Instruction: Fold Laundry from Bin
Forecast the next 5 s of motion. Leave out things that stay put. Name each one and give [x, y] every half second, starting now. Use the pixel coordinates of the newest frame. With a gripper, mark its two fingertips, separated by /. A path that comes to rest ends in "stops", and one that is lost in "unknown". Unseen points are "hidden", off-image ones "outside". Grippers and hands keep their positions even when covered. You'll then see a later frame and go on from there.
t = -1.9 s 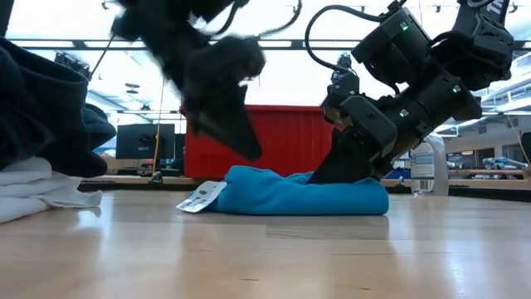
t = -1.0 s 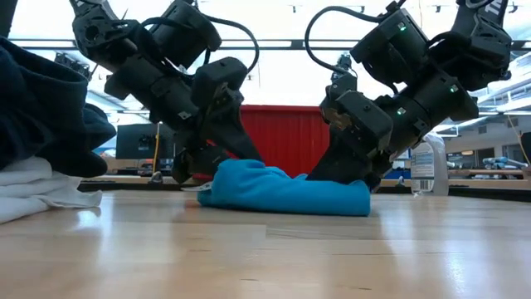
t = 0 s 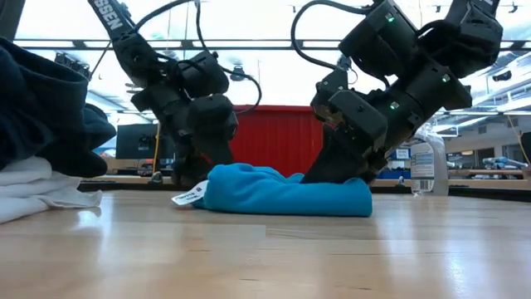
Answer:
blue cloth with tag: [280, 192] [278, 191] [275, 191] [275, 190] [272, 186] [254, 178] [237, 169] [230, 168] [231, 171] [225, 174] [221, 155]
robot's left gripper: [222, 201]/[235, 179] [238, 152]/[238, 126] [236, 156]/[201, 172] [245, 179]/[213, 207] [238, 179]/[236, 180] [255, 150]/[254, 150] [258, 138]/[257, 138] [259, 150]/[257, 150] [254, 118]/[237, 104] [242, 167]/[241, 162] [251, 175]/[244, 168]
robot's right gripper: [300, 197]/[308, 204] [280, 152]/[292, 164] [294, 155]/[309, 169] [294, 129]/[307, 148] [302, 97]/[313, 128] [239, 173]/[257, 194] [255, 177]/[269, 181] [254, 187]/[267, 188] [255, 189]/[268, 190] [254, 190]/[267, 192] [246, 186]/[258, 189]

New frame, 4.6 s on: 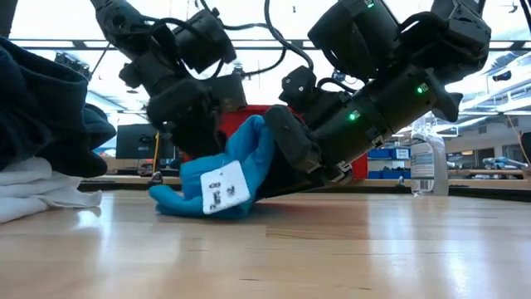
blue cloth with tag: [224, 174] [220, 151] [217, 127] [214, 93] [202, 27] [166, 3] hidden hidden [9, 19] [12, 25] [15, 31]
robot's left gripper: [239, 183]/[233, 177] [251, 175]/[244, 168] [247, 152]/[238, 140] [255, 102]/[247, 83] [239, 45]/[234, 17] [193, 5]/outside outside outside [28, 55]/[8, 47] [22, 76]/outside [1, 61]/outside
robot's right gripper: [254, 190]/[267, 192] [242, 183]/[254, 186] [221, 142]/[230, 155] [219, 87]/[226, 103] [209, 8]/[215, 29] outside outside outside [10, 20]/[29, 41] [49, 50]/[63, 67] [115, 77]/[122, 91]

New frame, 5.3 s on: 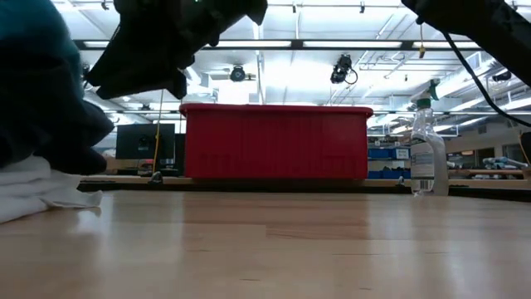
robot's left gripper: outside [6, 13]/outside outside [89, 0]/outside outside outside outside outside outside outside outside
robot's right gripper: [97, 69]/[105, 84] [98, 71]/[107, 85] [151, 36]/[155, 51] outside outside outside outside outside outside outside outside

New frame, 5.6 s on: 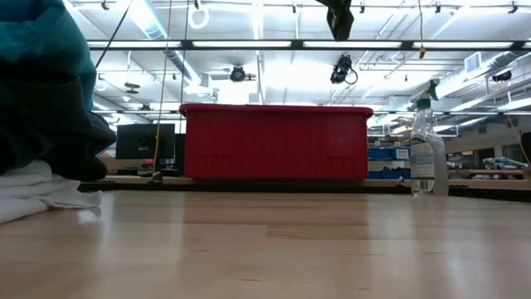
blue cloth with tag: [22, 40] [24, 42] [26, 44] [27, 45] [28, 45] [60, 54] [110, 68] [158, 85] [197, 100] [227, 111] [244, 121]
dark navy cloth: [22, 120] [22, 122] [22, 123] [22, 123] [26, 124] [45, 128] [71, 132] [116, 139] [179, 147] [218, 152] [238, 155]
white cloth: [21, 193] [21, 194] [21, 194] [21, 194] [23, 195] [38, 195] [61, 196] [80, 190] [113, 180] [171, 179] [209, 179]
robot's left gripper: outside outside outside outside outside outside outside [23, 193]/[6, 198] [99, 198]/[96, 200] [164, 183]/[171, 184] [189, 180]/[196, 180]
robot's right gripper: outside outside outside [180, 6]/[186, 24] [121, 48]/[130, 66] [78, 118]/[93, 133] [168, 107]/[177, 117] [205, 157]/[213, 161] [236, 176]/[241, 177] [265, 169]/[267, 169] [268, 164]/[271, 163]

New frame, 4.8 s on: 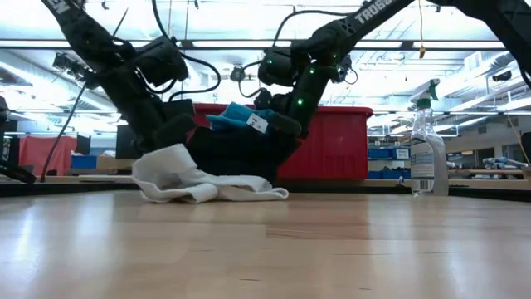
blue cloth with tag: [241, 120] [249, 124] [256, 126] [254, 125] [253, 124] [252, 123] [257, 122] [260, 121] [269, 121] [280, 120] [279, 111]
dark navy cloth: [235, 154] [243, 156] [241, 158] [244, 158] [247, 158] [249, 158] [252, 156] [253, 155] [263, 156] [279, 156] [281, 149]
white cloth: [199, 179] [224, 179] [224, 181] [226, 181] [227, 181] [229, 181] [234, 182] [237, 182] [250, 182] [270, 183] [273, 183]
robot's left gripper: [183, 176]/[190, 176] [196, 185]/[205, 184] [186, 173]/[194, 172] [166, 174]/[170, 176] [164, 195]/[171, 199] [196, 191]/[202, 195] [199, 193]/[204, 195] [199, 191]/[202, 195] [208, 188]/[212, 191] [232, 191]/[235, 195] [241, 184]/[246, 187]
robot's right gripper: [272, 168]/[275, 168] [272, 163]/[274, 163] [295, 157]/[297, 159] [299, 174]/[300, 174] [283, 185]/[284, 185] [270, 182]/[270, 182] [283, 175]/[283, 175] [303, 184]/[303, 185] [292, 186]/[292, 186] [311, 198]/[310, 198] [294, 191]/[294, 191]

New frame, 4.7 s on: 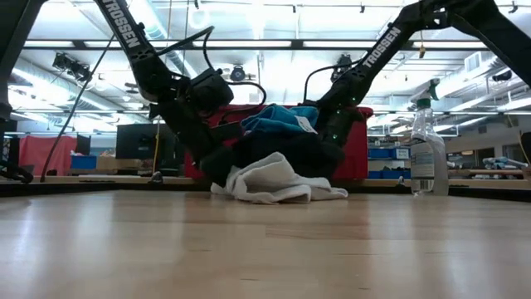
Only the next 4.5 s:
blue cloth with tag: [281, 120] [277, 105] [279, 97] [282, 81] [287, 59] [295, 41] [296, 23] [293, 4] [291, 0] [291, 34]
dark navy cloth: [282, 155] [280, 145] [279, 137] [282, 121] [288, 98] [294, 80] [295, 57] [292, 30] [289, 29] [283, 63]
white cloth: [275, 183] [272, 183] [277, 180] [283, 172] [289, 157] [293, 140] [291, 115] [284, 84] [279, 76] [272, 94]
robot's left gripper: [234, 189]/[238, 193] [248, 180]/[254, 183] [255, 177]/[260, 178] [263, 162]/[268, 163] [267, 141]/[273, 141] [276, 123]/[281, 123] [278, 105]/[284, 104] [275, 74]/[281, 71] [275, 59]/[281, 57] [264, 82]/[269, 81]
robot's right gripper: [304, 196]/[304, 196] [288, 186]/[287, 187] [288, 178]/[288, 179] [289, 161]/[288, 161] [291, 135]/[291, 135] [294, 116]/[294, 117] [293, 96]/[293, 97] [289, 67]/[289, 68] [284, 54]/[284, 54] [276, 76]/[276, 76]

